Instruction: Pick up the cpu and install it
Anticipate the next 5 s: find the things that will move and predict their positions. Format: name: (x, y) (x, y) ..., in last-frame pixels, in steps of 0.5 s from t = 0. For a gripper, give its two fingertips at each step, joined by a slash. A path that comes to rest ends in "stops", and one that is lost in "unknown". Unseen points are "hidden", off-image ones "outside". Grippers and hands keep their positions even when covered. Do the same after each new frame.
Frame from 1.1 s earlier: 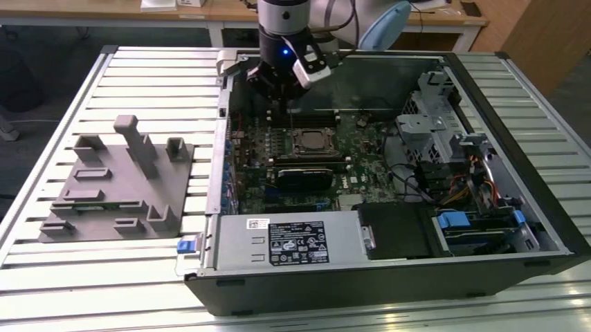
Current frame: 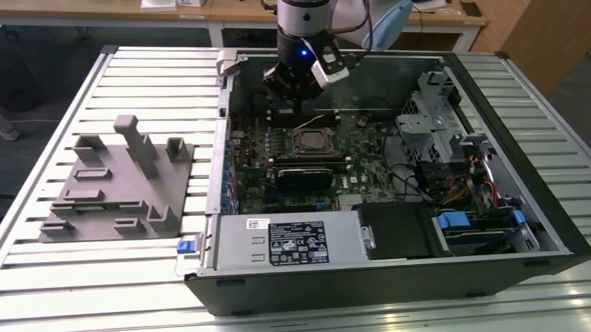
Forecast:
gripper: (297, 116)/(296, 116) (297, 116)/(297, 116) (298, 117)/(297, 117) (300, 118)/(299, 118) (300, 119)/(300, 119) (302, 119)/(302, 119) (303, 120)/(303, 120) (304, 120)/(304, 120) stops

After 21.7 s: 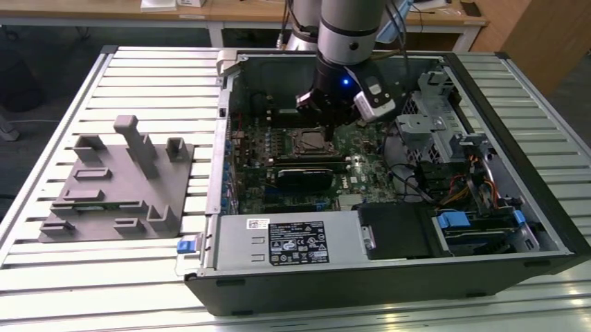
gripper: (327, 141)/(326, 141) (325, 144)/(324, 144) (320, 145)/(320, 145) (315, 147)/(315, 147) (310, 149)/(310, 149) (309, 151)/(309, 151) (308, 155)/(307, 155) (306, 156)/(306, 156) stops

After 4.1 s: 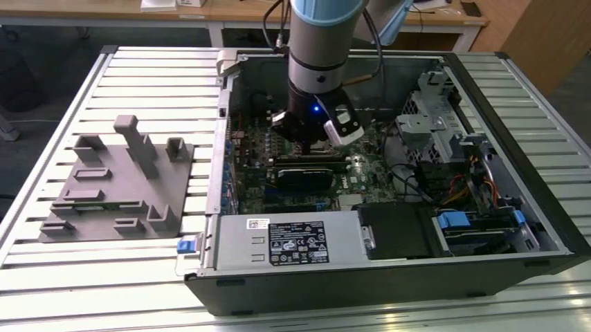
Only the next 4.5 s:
gripper: (305, 153)/(305, 153) (304, 155)/(304, 155) (302, 156)/(302, 156) (301, 157)/(300, 157) (300, 158)/(300, 158) (300, 160)/(299, 160) (298, 159)/(297, 159) (296, 158)/(296, 158) stops

